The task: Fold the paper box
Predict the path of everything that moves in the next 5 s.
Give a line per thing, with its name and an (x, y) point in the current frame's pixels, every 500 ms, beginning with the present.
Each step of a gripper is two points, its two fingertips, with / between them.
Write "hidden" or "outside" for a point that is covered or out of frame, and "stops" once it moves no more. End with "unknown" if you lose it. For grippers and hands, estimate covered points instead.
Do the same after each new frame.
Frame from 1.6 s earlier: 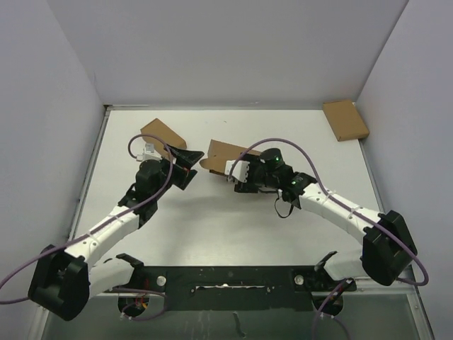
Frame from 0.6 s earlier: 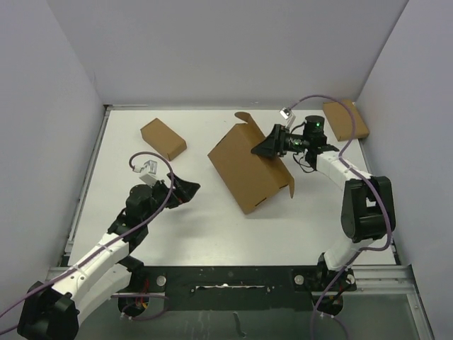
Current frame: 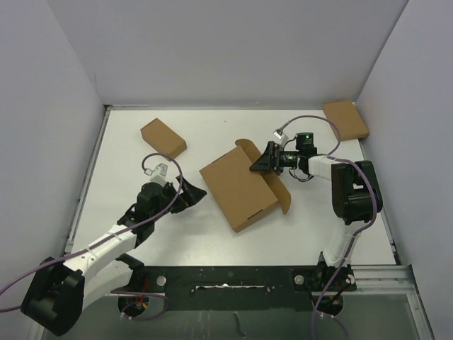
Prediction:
brown cardboard box with flaps: (244, 186) (243, 189) (242, 193) (235, 197) (226, 200) (222, 203) (222, 203) (222, 203) (221, 202) (220, 199) (220, 197)
robot's left gripper: (189, 199)/(205, 192) (190, 202)/(207, 194) (201, 199)/(218, 194) (192, 197)/(212, 195) (179, 194)/(202, 194) (182, 202)/(203, 201) (184, 207)/(204, 205) (184, 210)/(204, 208) (184, 213)/(202, 210) (187, 211)/(204, 208) (189, 207)/(202, 205)
robot's right gripper: (250, 169)/(257, 172) (269, 173)/(283, 166) (277, 181)/(279, 180) (252, 202)/(253, 199) (251, 199)/(252, 192) (260, 217)/(256, 195) (266, 235)/(254, 209) (260, 244)/(248, 231) (254, 242)/(247, 235) (252, 238)/(249, 234) (251, 229)/(249, 227)

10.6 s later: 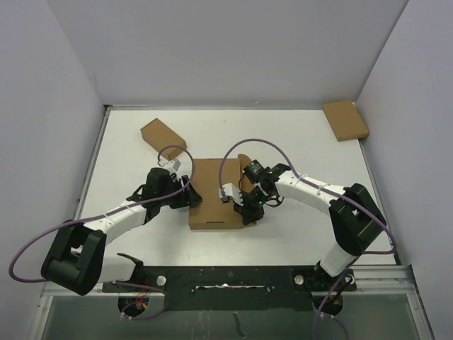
brown cardboard box with flaps: (222, 193) (222, 193) (222, 193) (222, 193) (227, 196) (233, 203) (234, 198) (232, 187) stops
robot's left gripper: (191, 201)/(201, 199) (184, 202)/(200, 199) (189, 207)/(191, 206) (195, 240)/(197, 240) (190, 228)/(194, 227) (189, 208)/(193, 207) (206, 170)/(210, 169) (219, 150)/(228, 149) (198, 154)/(211, 154) (219, 211)/(227, 228) (235, 233)/(237, 247)
robot's right gripper: (244, 224)/(243, 222) (251, 211)/(251, 202) (255, 164)/(256, 162) (239, 149)/(239, 148) (235, 162)/(236, 161) (261, 180)/(261, 179) (274, 204)/(274, 202) (268, 208)/(268, 204) (271, 185)/(273, 177) (263, 205)/(260, 181) (267, 206)/(263, 182)

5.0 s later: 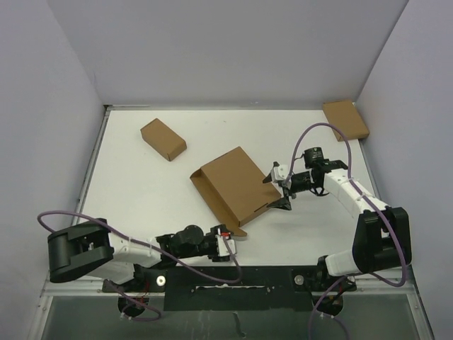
robot's left gripper: (234, 233)/(236, 249) (238, 228)/(241, 238) (240, 230)/(241, 236) (241, 230)/(242, 233) (241, 229)/(242, 230) (240, 228)/(241, 229) (238, 227)/(239, 228) (236, 226)/(237, 227) stops
robot's right gripper: (266, 206)/(263, 182) (267, 207)/(263, 183) (266, 193)/(268, 178) (266, 189)/(271, 182) stops

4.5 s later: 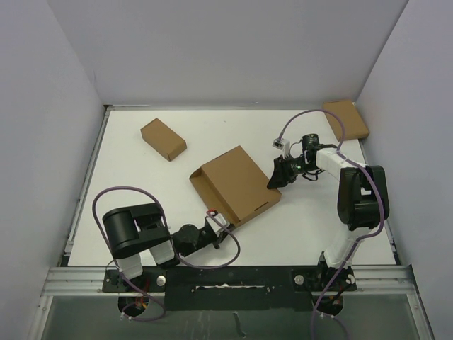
robot's left gripper: (234, 225)/(235, 226) (234, 225)/(234, 226) (236, 222)/(237, 223) (235, 219)/(238, 222) (216, 206)/(234, 215) (185, 206)/(203, 198) (189, 197)/(203, 186) (197, 183)/(209, 171) (201, 176)/(209, 168) (207, 167)/(210, 166) (197, 175)/(209, 168)

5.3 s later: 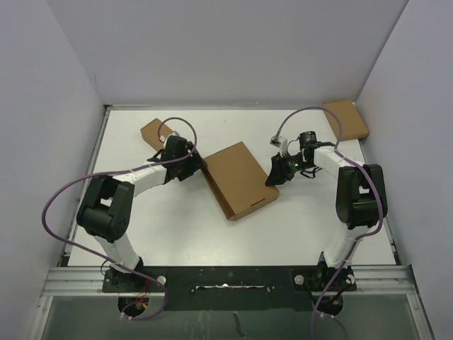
robot's left gripper: (193, 173)/(206, 164) (201, 164)/(207, 160) (206, 158)/(207, 157) (197, 163)/(208, 158) (207, 216)/(222, 208) (217, 213)/(232, 204) (227, 212)/(234, 206) (230, 211)/(234, 208) (228, 215)/(235, 209) (233, 213)/(235, 212) (205, 194)/(216, 185)

